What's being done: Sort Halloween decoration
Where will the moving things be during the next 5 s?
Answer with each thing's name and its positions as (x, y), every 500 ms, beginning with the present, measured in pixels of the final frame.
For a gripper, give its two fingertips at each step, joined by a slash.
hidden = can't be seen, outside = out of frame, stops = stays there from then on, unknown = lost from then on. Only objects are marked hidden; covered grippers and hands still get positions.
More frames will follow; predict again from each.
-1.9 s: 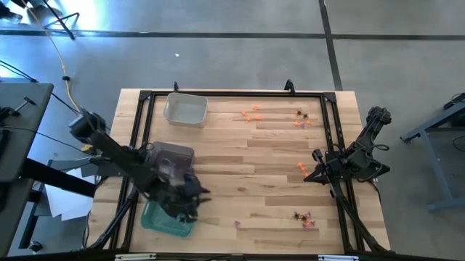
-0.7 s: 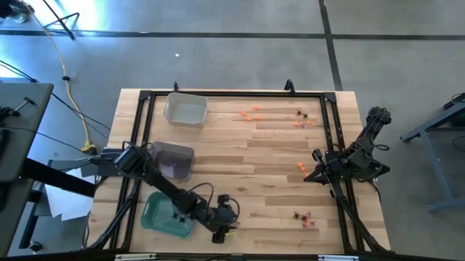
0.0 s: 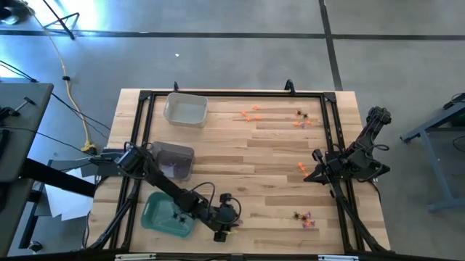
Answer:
robot's left gripper: (238, 216)/(237, 223) (238, 216)/(238, 219) (239, 216)/(239, 222) (243, 215)/(242, 222) (245, 213)/(244, 220) (244, 216)/(244, 217) (245, 216)/(245, 216) (242, 214)/(242, 214) (223, 192)/(223, 193) (183, 160)/(183, 160) (173, 154)/(175, 156)

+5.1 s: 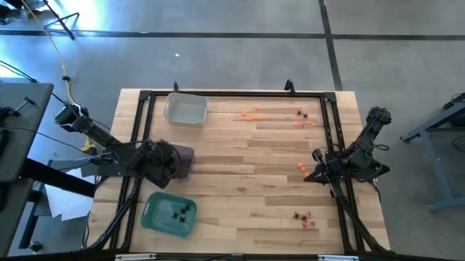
robot's left gripper: (173, 153)/(176, 156) (200, 152)/(204, 158) (244, 178)/(245, 185) (271, 194)/(270, 201) (273, 198)/(271, 205) (274, 199)/(272, 206) (268, 187)/(268, 194) (268, 182)/(267, 189) (265, 167)/(265, 174) (265, 161)/(265, 167) (264, 156)/(264, 162)

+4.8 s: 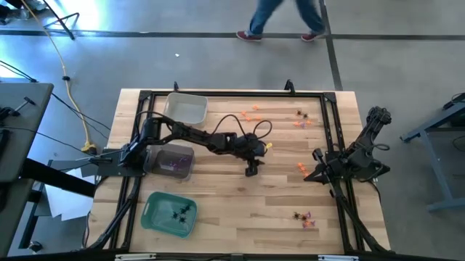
robot's left gripper: (264, 157)/(264, 163) (266, 155)/(266, 162) (266, 155)/(267, 161) (267, 149)/(269, 155) (266, 148)/(268, 153) (261, 151)/(263, 157) (255, 151)/(257, 157) (235, 146)/(238, 152) (231, 150)/(234, 156) (230, 150)/(233, 156) (226, 150)/(229, 156)
robot's right gripper: (304, 180)/(304, 180) (306, 178)/(306, 178) (311, 174)/(311, 174) (308, 166)/(308, 166) (305, 138)/(305, 138) (297, 139)/(297, 139) (286, 126)/(286, 126) (274, 118)/(274, 118) (265, 123)/(267, 119) (258, 123)/(260, 118) (257, 123)/(258, 118)

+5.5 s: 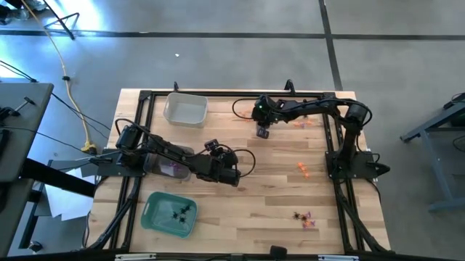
robot's left gripper: (226, 150)/(228, 156) (221, 142)/(224, 147) (208, 136)/(212, 141) (192, 135)/(198, 140) (190, 140)/(195, 145) (189, 143)/(195, 148) (187, 145)/(193, 150) (183, 146)/(189, 150) stops
robot's right gripper: (259, 123)/(259, 122) (254, 118)/(254, 118) (221, 109)/(221, 109) (203, 105)/(203, 105) (193, 106)/(193, 106) (194, 108)/(196, 103) (227, 124)/(228, 121) (246, 130)/(246, 127) (248, 119)/(248, 116) (252, 123)/(253, 120) (249, 116)/(250, 111)

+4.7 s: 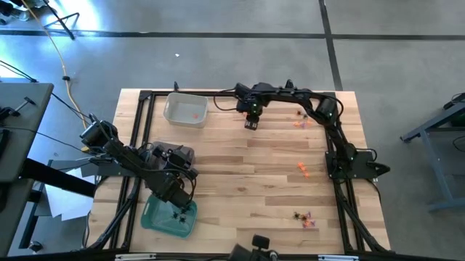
robot's right gripper: (251, 122)/(252, 118) (247, 115)/(248, 111) (246, 122)/(247, 118) (246, 123)/(247, 119) (247, 122)/(247, 122) (247, 115)/(247, 115) (224, 112)/(224, 112) (209, 103)/(209, 103) (204, 98)/(204, 98) (194, 104)/(194, 104) (197, 105)/(197, 105)

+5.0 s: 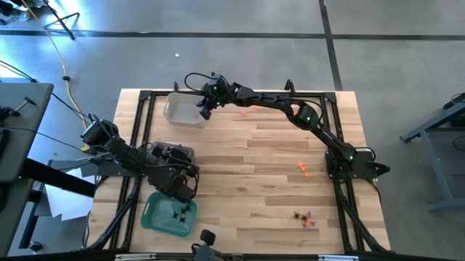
robot's right gripper: (197, 105)/(197, 105) (198, 108)/(199, 107) (200, 108)/(202, 103) (235, 113)/(236, 110) (241, 107)/(242, 104) (245, 114)/(245, 111) (243, 116)/(243, 114) (243, 117)/(243, 117) (243, 117)/(243, 117) (241, 109)/(241, 109) (242, 114)/(243, 111)

